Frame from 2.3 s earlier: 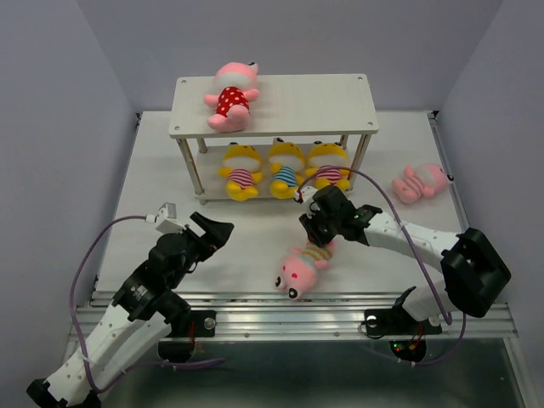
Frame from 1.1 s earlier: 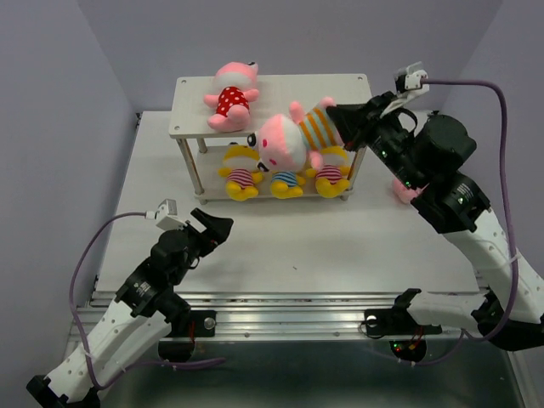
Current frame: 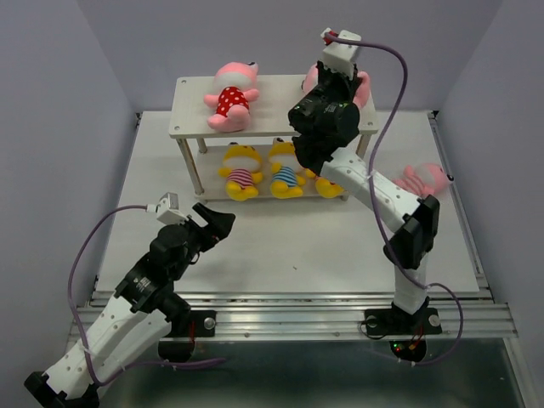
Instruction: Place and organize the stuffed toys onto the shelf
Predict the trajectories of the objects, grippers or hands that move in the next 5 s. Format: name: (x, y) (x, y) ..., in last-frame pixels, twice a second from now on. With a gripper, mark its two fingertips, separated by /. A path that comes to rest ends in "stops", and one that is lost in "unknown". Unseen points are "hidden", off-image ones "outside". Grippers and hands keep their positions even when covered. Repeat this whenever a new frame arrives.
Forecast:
pink plush with orange stripes: (335, 88) (322, 87) (325, 87) (326, 88) (326, 88) (326, 88) (329, 85) (330, 84) (315, 88) (302, 90) (307, 90)
robot's right gripper: (362, 76)/(362, 76) (347, 83)/(353, 84) (336, 80)/(370, 88) (356, 100)/(393, 96) (341, 104)/(381, 72) (295, 138)/(323, 105) (334, 88)/(370, 76) (340, 90)/(364, 81) (340, 92)/(347, 90) (312, 94)/(320, 94) (304, 88)/(332, 95)

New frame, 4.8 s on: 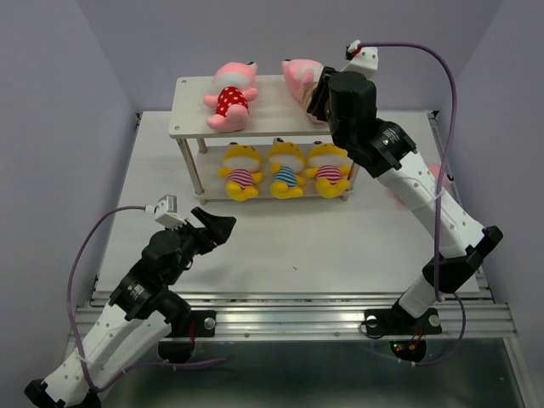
pink plush with orange stripes: (309, 88) (304, 94) (304, 94) (304, 94) (300, 94) (295, 94) (297, 91) (295, 92) (290, 95) (288, 94) (283, 95)
robot's right gripper: (316, 89)/(331, 93) (296, 87)/(329, 94) (334, 79)/(361, 87) (330, 99)/(343, 101) (317, 102)/(330, 105) (303, 108)/(315, 110) (300, 108)/(307, 110) (302, 109)/(302, 109) (296, 113)/(296, 113) (295, 112)/(303, 111) (303, 96)/(327, 96)

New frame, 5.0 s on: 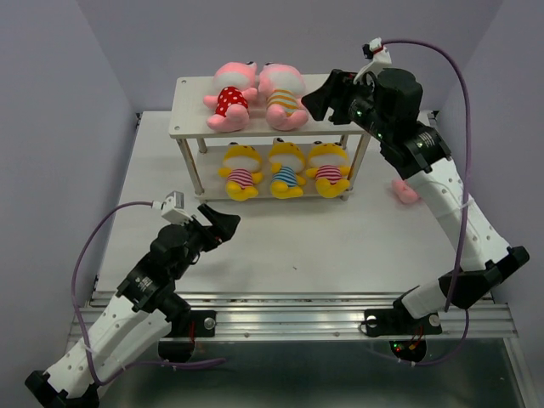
pink plush with pink stripes: (422, 182) (422, 182) (422, 182) (422, 182) (425, 180) (430, 122) (388, 63) (371, 73) (357, 80) (350, 84) (345, 85)
robot's left gripper: (218, 226)/(238, 216) (223, 223)/(243, 215) (227, 223)/(248, 215) stops
robot's right gripper: (302, 98)/(324, 98) (367, 100)/(402, 110) (408, 164)/(433, 182) (403, 188)/(423, 204) (413, 199)/(418, 203) (425, 147)/(427, 148) (387, 104)/(390, 103) (361, 103)/(364, 104) (355, 107)/(358, 108) (351, 110)/(355, 110) (348, 111)/(353, 112)

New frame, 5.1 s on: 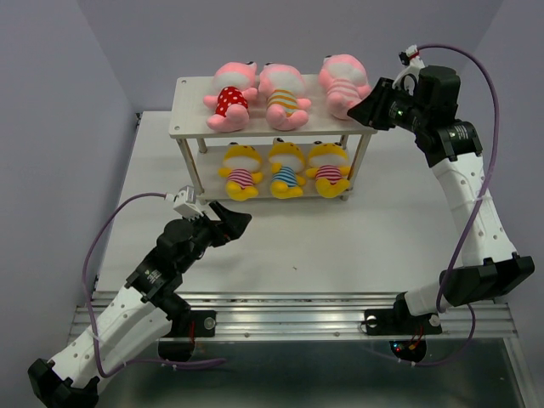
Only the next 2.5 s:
robot's left gripper: (229, 221)/(249, 215) (228, 221)/(248, 214) (228, 220)/(248, 214) (225, 223)/(246, 216) (215, 224)/(237, 216) (210, 223)/(233, 213)
robot's right gripper: (347, 111)/(353, 112) (345, 114)/(353, 115) (343, 111)/(361, 113) (360, 116)/(387, 120) (391, 183)/(419, 198) (397, 190)/(425, 206)

